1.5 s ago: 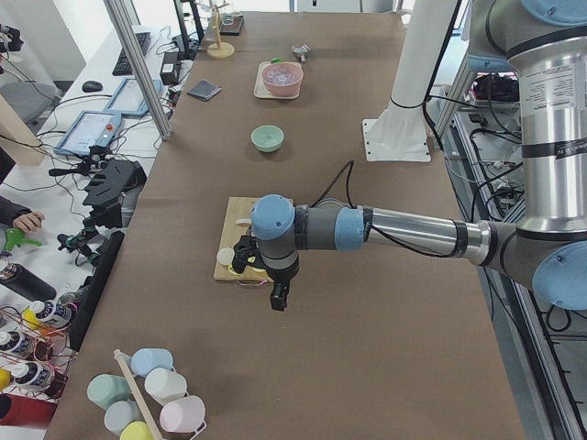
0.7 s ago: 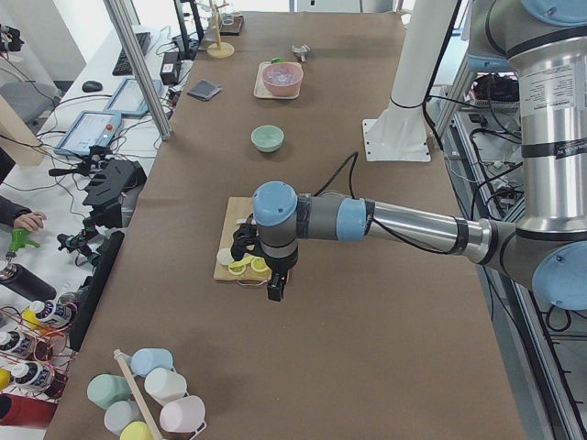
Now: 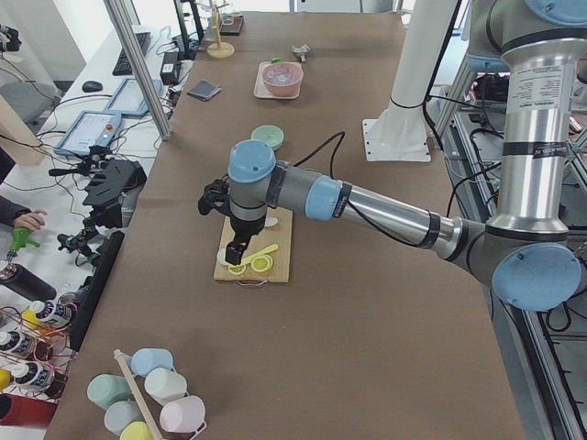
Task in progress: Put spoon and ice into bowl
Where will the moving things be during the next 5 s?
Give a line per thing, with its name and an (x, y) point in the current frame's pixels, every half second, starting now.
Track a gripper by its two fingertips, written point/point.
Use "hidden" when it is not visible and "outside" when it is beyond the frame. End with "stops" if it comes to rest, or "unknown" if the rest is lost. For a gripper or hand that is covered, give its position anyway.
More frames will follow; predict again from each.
white spoon: (260, 222) (260, 222) (260, 222) (260, 222) (260, 222) (260, 222) (260, 222) (259, 222) (258, 221) (257, 213) (256, 181)
robot's left gripper: (231, 258)/(249, 232) (219, 245)/(238, 221) (226, 233)/(240, 208) (236, 231)/(245, 206) (237, 225)/(243, 205) (243, 221)/(247, 209) (246, 224)/(248, 214) (247, 225)/(249, 216) (248, 225)/(250, 218) (249, 221)/(250, 217) (246, 190)/(246, 186)
robot's right gripper: (301, 3)/outside (291, 4)/outside (286, 20)/(285, 15) (277, 46)/(278, 37) (277, 63)/(279, 53) (280, 68)/(281, 56) stops

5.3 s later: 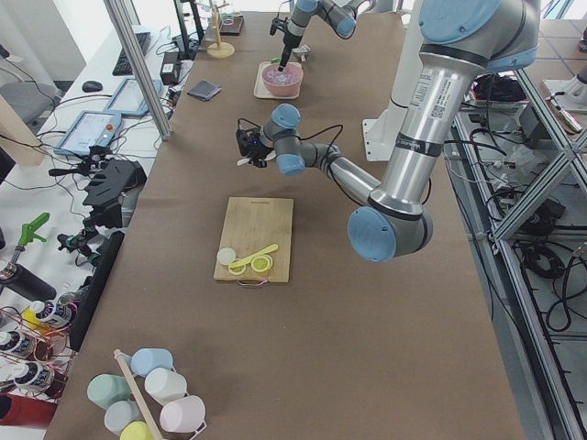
white spoon: (255, 159) (258, 153) (262, 148) (265, 143) hidden hidden hidden hidden hidden hidden hidden
clear ice cube: (279, 79) (279, 79) (279, 79) (279, 79) (279, 79) (279, 79) (279, 79) (279, 79) (277, 80) (274, 81) (272, 95)
robot's left gripper: (249, 166)/(248, 162) (256, 146)/(255, 142) (260, 143)/(258, 140) (268, 144)/(264, 131) (268, 157)/(269, 138) (249, 187)/(257, 168) (246, 193)/(255, 174) (246, 193)/(255, 174) (246, 194)/(255, 175) (247, 193)/(255, 174) (238, 205)/(249, 185)
robot's right gripper: (280, 72)/(284, 61) (280, 73)/(284, 62) (281, 74)/(284, 63) (281, 75)/(285, 64) (280, 76)/(285, 65) (277, 77)/(282, 67) (278, 80)/(283, 73) (280, 82)/(284, 76) (281, 82)/(283, 79) (276, 83)/(277, 79) (270, 94)/(272, 91)

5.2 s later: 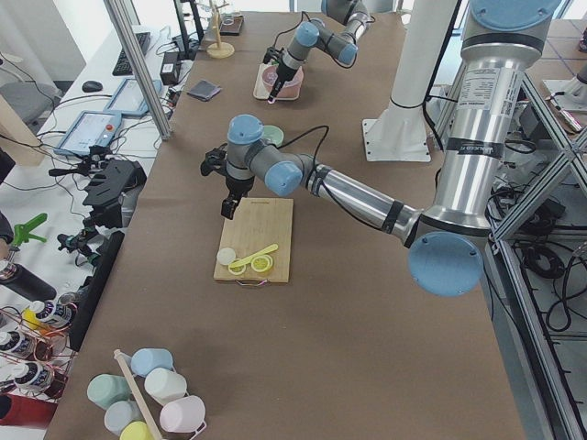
clear ice cube: (271, 102) (273, 113) (275, 124) (278, 135) (275, 138) stops
robot's left gripper: (229, 218)/(243, 198) (222, 239)/(238, 217) (223, 241)/(239, 220) (223, 243)/(239, 221) (236, 268)/(249, 243) (259, 292)/(270, 264) (273, 308)/(284, 276) (286, 316)/(295, 283) (286, 315)/(296, 283) (288, 314)/(297, 281) (286, 307)/(297, 275)
robot's right gripper: (270, 102)/(272, 99) (272, 128)/(273, 124) (278, 138)/(279, 134) (278, 137)/(281, 127) (264, 119)/(269, 109) (262, 77)/(265, 66) (269, 37)/(267, 26) (289, 12)/(288, 2) (312, 3)/outside stops

